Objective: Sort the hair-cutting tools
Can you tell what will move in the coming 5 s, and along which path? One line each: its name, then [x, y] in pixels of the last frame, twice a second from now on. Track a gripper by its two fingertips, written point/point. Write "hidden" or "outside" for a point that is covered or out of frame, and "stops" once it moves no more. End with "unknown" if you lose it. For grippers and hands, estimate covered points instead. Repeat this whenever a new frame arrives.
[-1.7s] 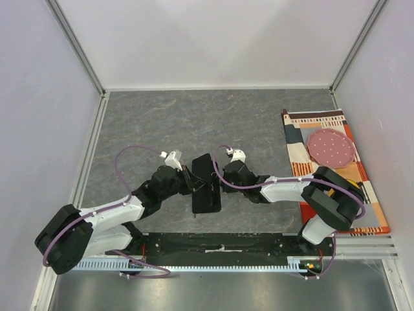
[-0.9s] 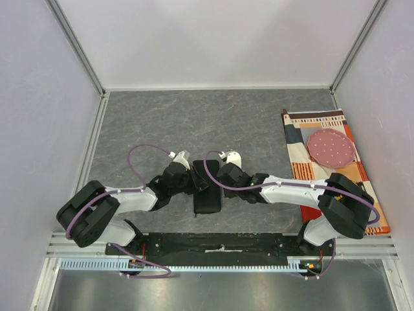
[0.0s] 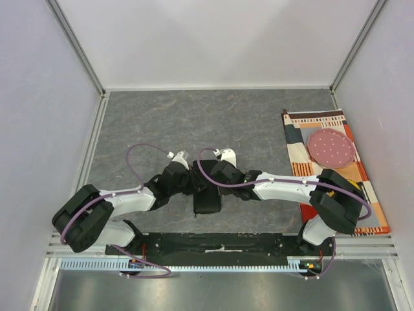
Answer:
black zippered tool case: [207, 187] [207, 187] [207, 187] [207, 187] [207, 187] [207, 187] [208, 184] [210, 181] [210, 181] [211, 184] [207, 175]
robot's left gripper: [205, 185]/[207, 185] [201, 187]/[203, 186] [193, 184]/[193, 183] [185, 187]/[188, 186] [185, 190]/[197, 186] [192, 187]/[203, 183] [197, 183]/[207, 181] [208, 183]/[213, 182] [213, 186]/[214, 185] [214, 187]/[216, 186] [211, 175]/[215, 175]
robot's right gripper: [218, 187]/[225, 186] [218, 187]/[224, 186] [217, 187]/[224, 186] [217, 187]/[223, 186] [217, 187]/[223, 186] [217, 187]/[223, 186] [218, 186]/[223, 185] [219, 186]/[225, 185] [220, 186]/[225, 185] [217, 194]/[225, 191] [203, 215]/[211, 213]

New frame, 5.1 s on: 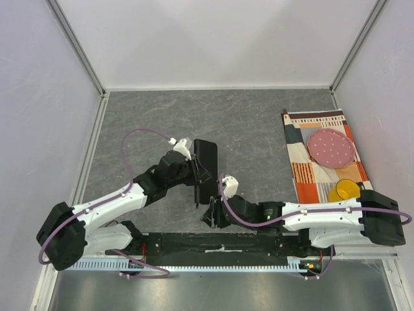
black zippered tool case: [206, 172] [197, 172] [195, 170] [193, 170] [191, 172] [196, 172] [201, 176] [205, 182] [199, 195] [202, 200] [203, 205]
robot's left gripper: [207, 174]/[211, 174] [198, 174]/[202, 173] [197, 173]/[200, 172] [195, 173]/[199, 171] [193, 173]/[197, 172] [197, 176]/[201, 175] [202, 179]/[206, 179] [207, 187]/[210, 189] [204, 200]/[206, 202] [205, 204]/[207, 206] [206, 211]/[207, 213]
robot's right gripper: [200, 218]/[208, 216] [193, 214]/[201, 213] [185, 209]/[192, 208] [188, 206]/[188, 206] [186, 210]/[186, 210] [191, 216]/[191, 216] [207, 216]/[207, 216] [216, 214]/[216, 214] [228, 188]/[228, 188] [234, 174]/[234, 174] [229, 172]/[229, 172]

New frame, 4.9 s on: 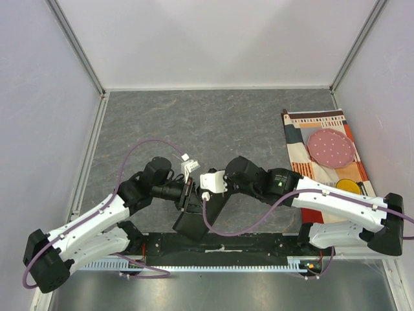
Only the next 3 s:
black zippered tool case: [203, 205] [206, 211] [209, 205] [215, 192] [224, 176] stops
robot's left gripper: [206, 211]/[207, 212] [207, 215]/[209, 216] [208, 216]/[210, 217] [219, 194]/[222, 195] [225, 181]/[229, 180] [209, 171]/[227, 168] [171, 147]/[193, 146]
robot's right gripper: [230, 173]/[230, 173] [216, 170]/[216, 170] [225, 163]/[228, 144] [234, 160]/[258, 147] [241, 173]/[266, 169] [244, 175]/[269, 171] [240, 161]/[266, 158]

